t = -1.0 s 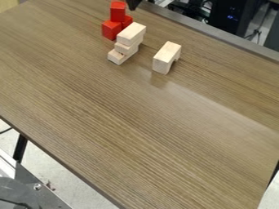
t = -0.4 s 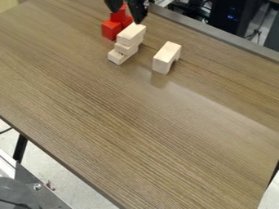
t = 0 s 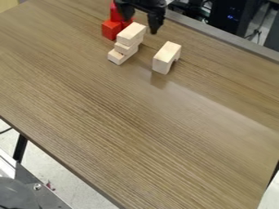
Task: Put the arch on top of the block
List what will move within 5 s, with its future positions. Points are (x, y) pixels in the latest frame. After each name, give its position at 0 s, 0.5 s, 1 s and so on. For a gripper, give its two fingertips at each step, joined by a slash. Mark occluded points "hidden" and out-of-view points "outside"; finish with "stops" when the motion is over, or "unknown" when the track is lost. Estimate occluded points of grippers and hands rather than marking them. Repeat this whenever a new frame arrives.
wooden arch block: (167, 57) (167, 57) (167, 57) (167, 57) (167, 57) (167, 56) (161, 37) (148, 1) (137, 1) (132, 6) (129, 11)
black robot gripper: (127, 21)/(153, 34) (140, 33)/(168, 45) (152, 44)/(179, 56) (153, 49)/(178, 62) (152, 55)/(177, 69) (152, 58)/(174, 69) (149, 38)/(168, 45) (137, 0)/(156, 5) (125, 0)/(143, 7) (120, 6)/(138, 14) (116, 12)/(134, 21)

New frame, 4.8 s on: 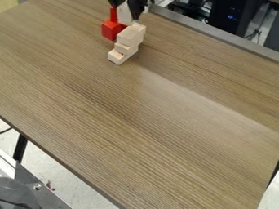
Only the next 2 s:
wooden arch block: (130, 10) (127, 13) (126, 18) (124, 22) (124, 25)
black robot gripper: (117, 11)/(135, 20) (114, 14)/(132, 22) (112, 19)/(129, 27) (110, 24)/(128, 32) (109, 27)/(127, 35)

